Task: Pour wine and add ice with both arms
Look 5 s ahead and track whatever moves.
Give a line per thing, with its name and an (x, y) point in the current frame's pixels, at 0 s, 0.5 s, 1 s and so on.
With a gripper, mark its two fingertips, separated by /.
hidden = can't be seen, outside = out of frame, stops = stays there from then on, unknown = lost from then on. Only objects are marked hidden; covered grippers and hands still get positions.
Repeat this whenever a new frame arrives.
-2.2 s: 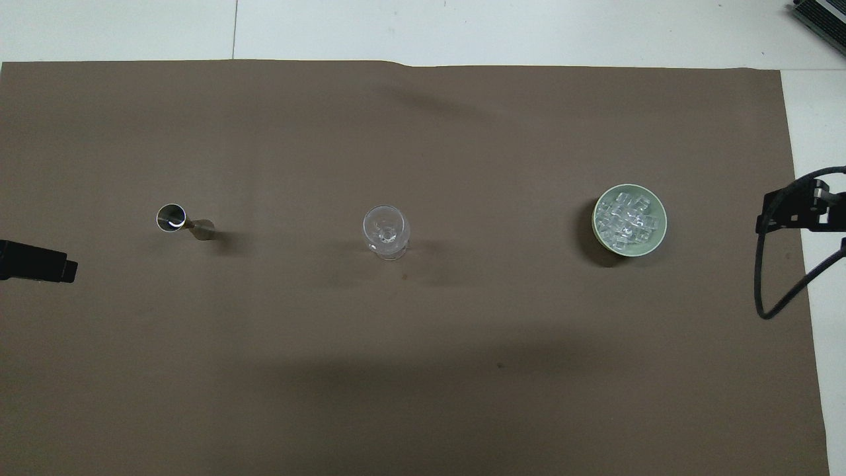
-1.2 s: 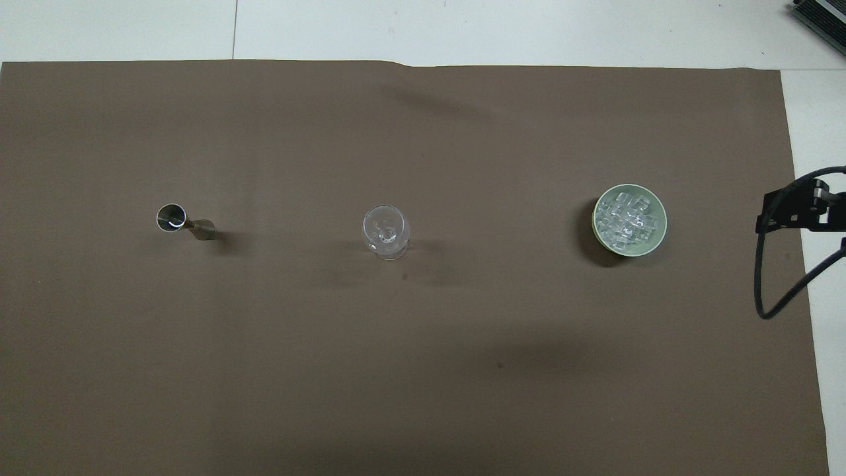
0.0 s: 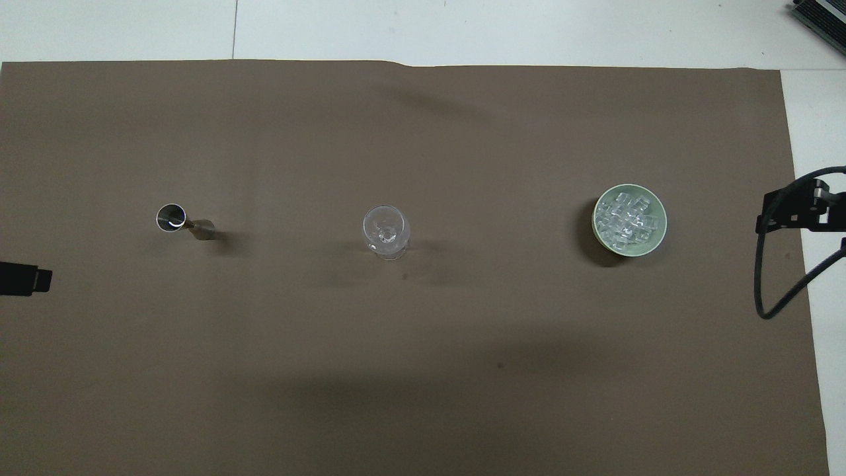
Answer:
robot's left gripper: (29, 290)/outside (109, 238)/(40, 231) (101, 234)/(36, 235) (84, 219)/(20, 243) (90, 211)/(51, 267) (41, 220)/(27, 285) (85, 202)/(82, 257) (107, 198)/(110, 246) (159, 197)/(163, 244) (181, 199)/(187, 244) (183, 195)/(190, 240)

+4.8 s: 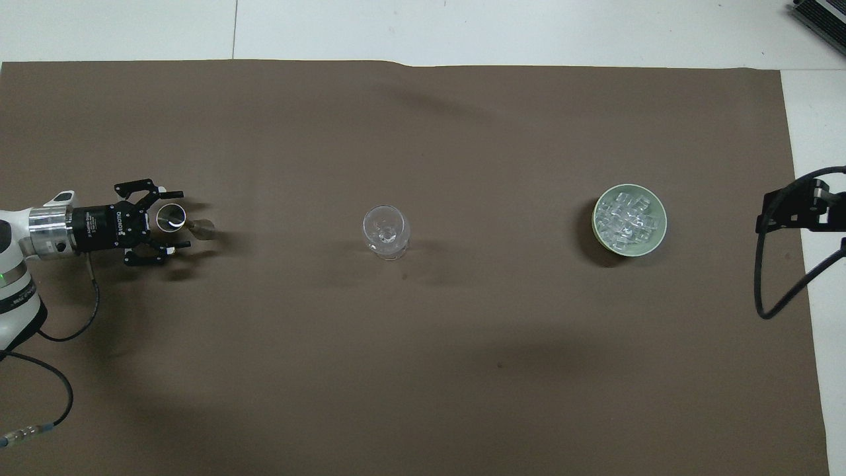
steel jigger: (185, 223) (185, 223) (185, 223) (185, 223) (185, 218) (184, 218) (182, 204) (222, 178) (267, 177) (310, 182) (331, 193)
robot's left gripper: (183, 197)/(189, 242) (185, 195)/(192, 241) (191, 199)/(195, 237) (194, 205)/(197, 231) (192, 210)/(195, 226) (192, 213)/(194, 224) (185, 202)/(187, 214) (226, 173)/(227, 186) (270, 173)/(271, 186) (319, 178)/(320, 191) (336, 189)/(336, 202)

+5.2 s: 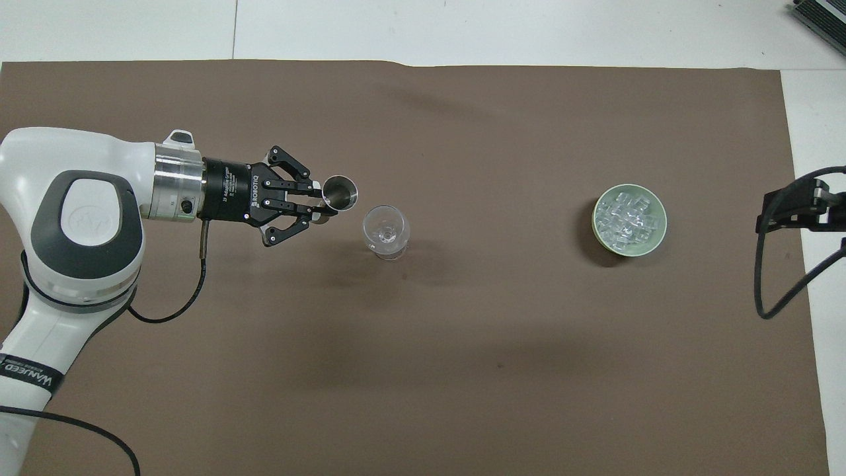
steel jigger: (332, 200) (338, 213) (337, 214) (344, 212) (348, 208) (352, 212) (353, 212) (354, 212) (359, 214) (364, 217) (364, 219)
robot's left gripper: (334, 195)/(334, 209) (338, 209)/(337, 223) (334, 212)/(333, 225) (337, 211)/(336, 224) (337, 205)/(336, 218) (339, 209)/(338, 221) (338, 207)/(336, 220) (338, 206)/(336, 219) (341, 206)/(340, 219) stops

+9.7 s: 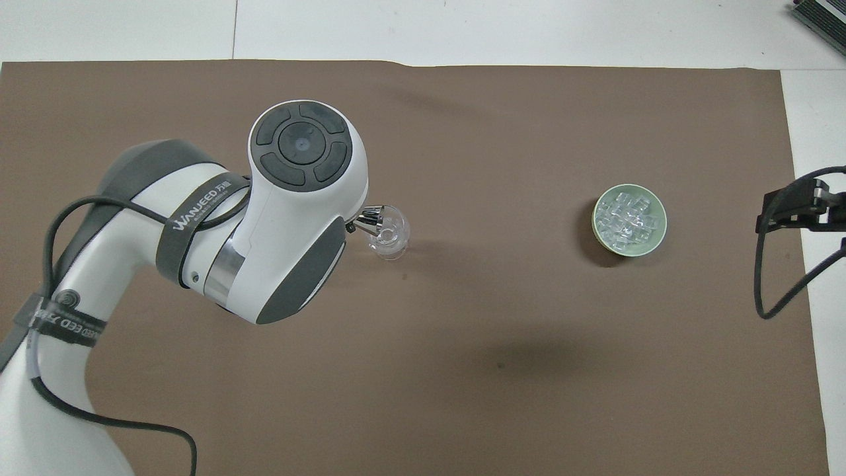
steel jigger: (364, 218) (356, 206) (303, 175) (214, 160) (166, 166) (161, 182) (177, 193) (183, 203) (188, 208) (193, 212) (193, 216)
robot's left gripper: (340, 207)/(337, 219) (340, 201)/(337, 214) (293, 170)/(291, 184) (224, 157)/(224, 171) (176, 163)/(177, 175) (169, 180)/(171, 191) (187, 190)/(189, 200) (190, 196)/(193, 206) (196, 202)/(199, 212) (201, 207)/(204, 217) (202, 209)/(205, 219)
robot's right gripper: (842, 246)/(763, 226) (842, 246)/(763, 226) (842, 246)/(763, 226) (839, 246)/(759, 226) (833, 230)/(754, 213) (815, 222)/(739, 207) (766, 215)/(700, 205) (714, 198)/(658, 190) (683, 196)/(633, 190) (659, 211)/(615, 206) (651, 216)/(613, 212)

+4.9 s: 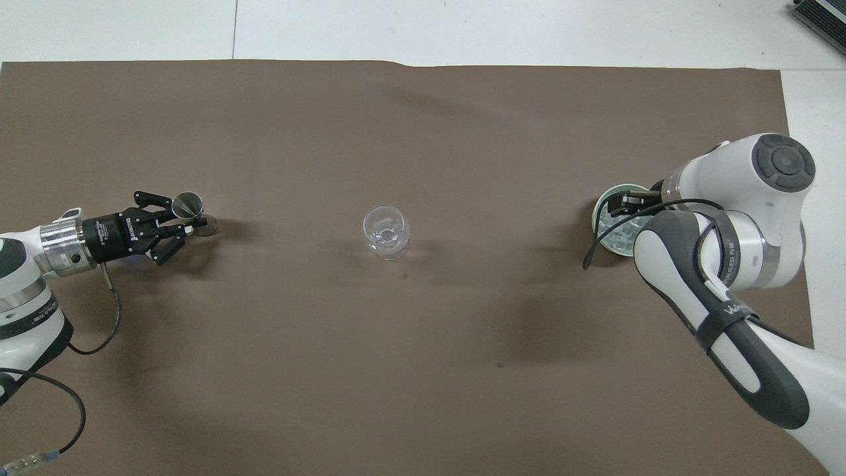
clear ice cube: (624, 212) (625, 212) (625, 212) (627, 212) (641, 207) (666, 202) (682, 203) (676, 197) (630, 189) (548, 197) (467, 202)
robot's left gripper: (201, 209)/(204, 219) (201, 209)/(205, 221) (189, 202)/(199, 235) (158, 193)/(165, 242) (101, 166)/(96, 221) (87, 165)/(61, 214) (84, 180)/(33, 206) (94, 183)/(31, 193) (89, 202)/(18, 205) (82, 223)/(7, 225) (91, 230)/(14, 229)
robot's right gripper: (653, 216)/(612, 211) (645, 216)/(617, 213) (636, 216)/(624, 214) (637, 215)/(624, 213) (646, 204)/(633, 203) (672, 196)/(658, 194) (691, 196)/(676, 195) (693, 192)/(678, 190) (641, 183)/(625, 181) (565, 187)/(549, 185) (487, 187)/(471, 186)

